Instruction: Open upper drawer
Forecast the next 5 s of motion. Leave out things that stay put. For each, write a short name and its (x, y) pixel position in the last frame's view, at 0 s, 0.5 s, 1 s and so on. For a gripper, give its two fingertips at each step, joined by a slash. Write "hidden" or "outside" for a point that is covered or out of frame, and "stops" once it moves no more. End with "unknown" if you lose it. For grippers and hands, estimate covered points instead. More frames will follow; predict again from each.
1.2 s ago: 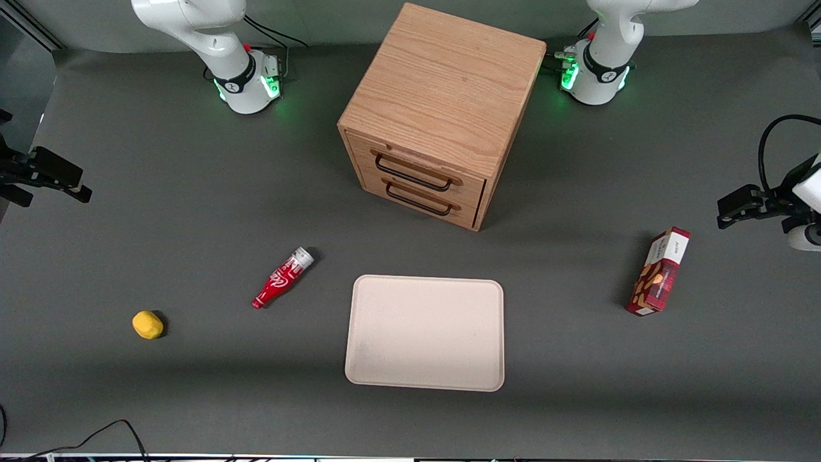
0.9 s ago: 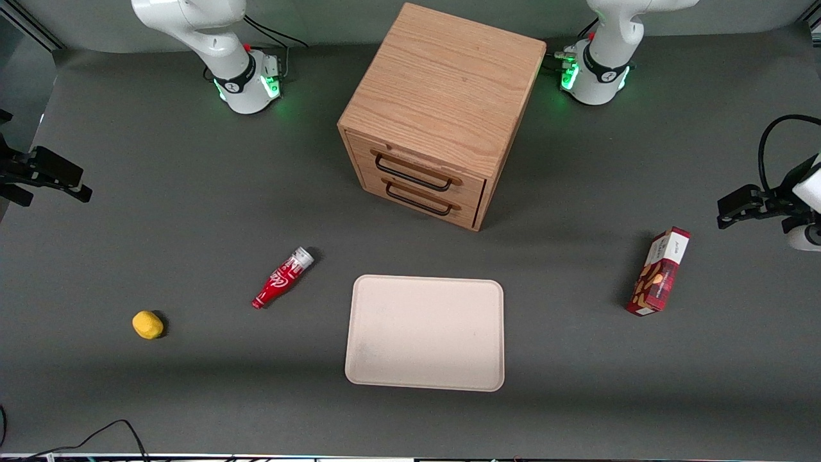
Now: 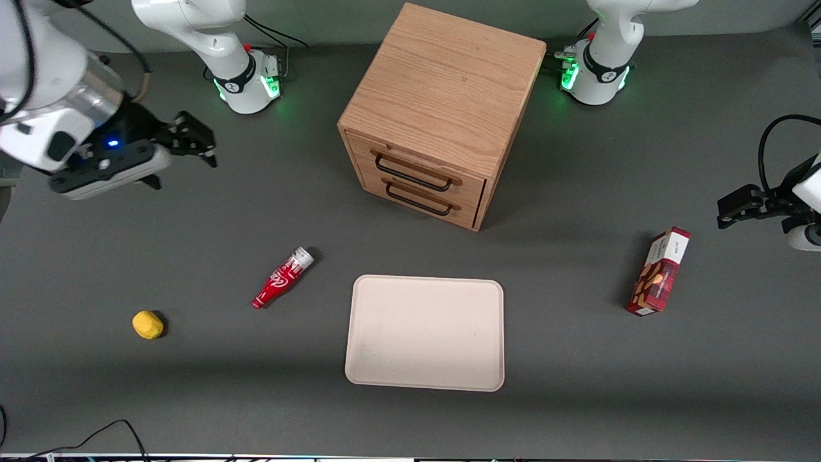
wooden upper drawer with black handle: (436, 127) (436, 127) (436, 127) (436, 127) (436, 127) (436, 128) (432, 135) (429, 143) (420, 160) (411, 177) (403, 193)
gripper: (162, 184)/(213, 163) (254, 179)/(298, 150) (335, 181)/(371, 147) (364, 198)/(396, 164) (383, 205)/(412, 172) (388, 207)/(415, 176) (387, 209)/(413, 178) (367, 229)/(393, 197) (355, 245)/(382, 213) (355, 263)/(382, 231) (336, 296)/(366, 264)

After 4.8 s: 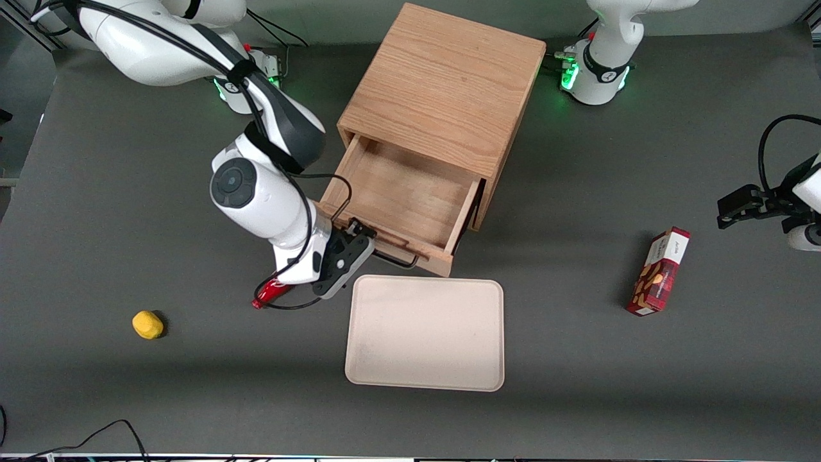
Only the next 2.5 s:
wooden upper drawer with black handle: (405, 189) (397, 201) (389, 213) stops
gripper: (345, 284)/(374, 252) (323, 311)/(353, 279) (312, 318)/(343, 287) (306, 313)/(338, 282) (288, 292)/(327, 264) (133, 254)/(188, 238)

